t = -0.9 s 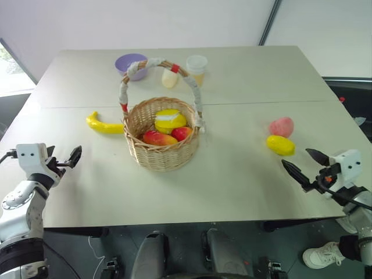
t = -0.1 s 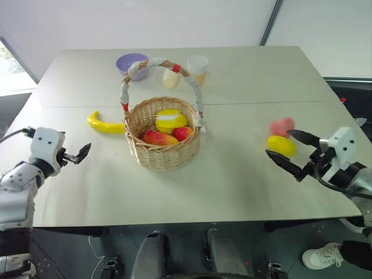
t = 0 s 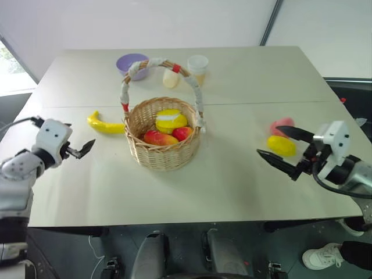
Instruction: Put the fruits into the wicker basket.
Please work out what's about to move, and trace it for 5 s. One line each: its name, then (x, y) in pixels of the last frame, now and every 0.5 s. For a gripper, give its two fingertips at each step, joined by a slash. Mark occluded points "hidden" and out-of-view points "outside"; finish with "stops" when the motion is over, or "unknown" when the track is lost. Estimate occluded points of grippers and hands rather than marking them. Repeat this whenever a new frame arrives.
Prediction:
yellow banana: (107, 125) (107, 125) (106, 125) (102, 126) (100, 124) (177, 113) (168, 126) (166, 124) (165, 123) (165, 125) (166, 127)
left gripper: (71, 124)/(95, 139) (91, 121)/(105, 138) (107, 119)/(112, 134) (101, 123)/(105, 131) (100, 124)/(106, 131) (173, 110)/(180, 119) (171, 105)/(180, 132) (187, 123)/(195, 151) (200, 137)/(208, 166) (169, 129)/(182, 154) (139, 122)/(156, 142)
right gripper: (275, 127)/(256, 149) (237, 131)/(224, 162) (203, 135)/(195, 174) (200, 131)/(191, 169) (205, 125)/(197, 161) (208, 119)/(199, 153) (246, 123)/(230, 147) (269, 133)/(253, 148) (287, 141)/(274, 149) (245, 126)/(232, 143) (202, 111)/(189, 138)

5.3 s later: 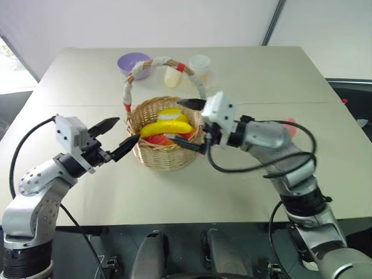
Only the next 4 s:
yellow banana: (166, 128) (166, 128) (166, 128) (164, 128) (162, 128) (162, 128) (162, 128) (177, 124) (231, 104)
pink peach: (282, 128) (282, 128) (283, 126) (251, 123) (183, 121) (161, 130) (157, 140) (172, 135) (219, 108)
wicker basket: (163, 128) (163, 128) (163, 128) (163, 128) (163, 128) (163, 128) (163, 128) (177, 123) (231, 101)
yellow starfruit with white tape: (170, 120) (170, 120) (170, 120) (170, 120) (170, 120) hidden (170, 120) (183, 116) (237, 98)
red-orange mango: (160, 139) (166, 139) (164, 139) (164, 139) (162, 139) (162, 139) (163, 139) (177, 135) (224, 111)
red mango: (182, 134) (182, 134) (182, 134) (182, 134) (182, 134) hidden (182, 134) (195, 130) hidden
left gripper: (120, 118)/(140, 135) (157, 123)/(174, 145) (182, 127)/(197, 152) (156, 127)/(172, 150) (115, 128)/(134, 146) (121, 125)/(140, 144) (132, 123)/(151, 142) (140, 122)/(158, 142) (144, 121)/(162, 141)
right gripper: (177, 102)/(164, 135) (255, 113)/(237, 131) (289, 116)/(270, 122) (254, 114)/(236, 128) (182, 106)/(165, 130) (185, 111)/(171, 136) (204, 112)/(191, 132) (213, 100)/(204, 107) (266, 87)/(261, 89)

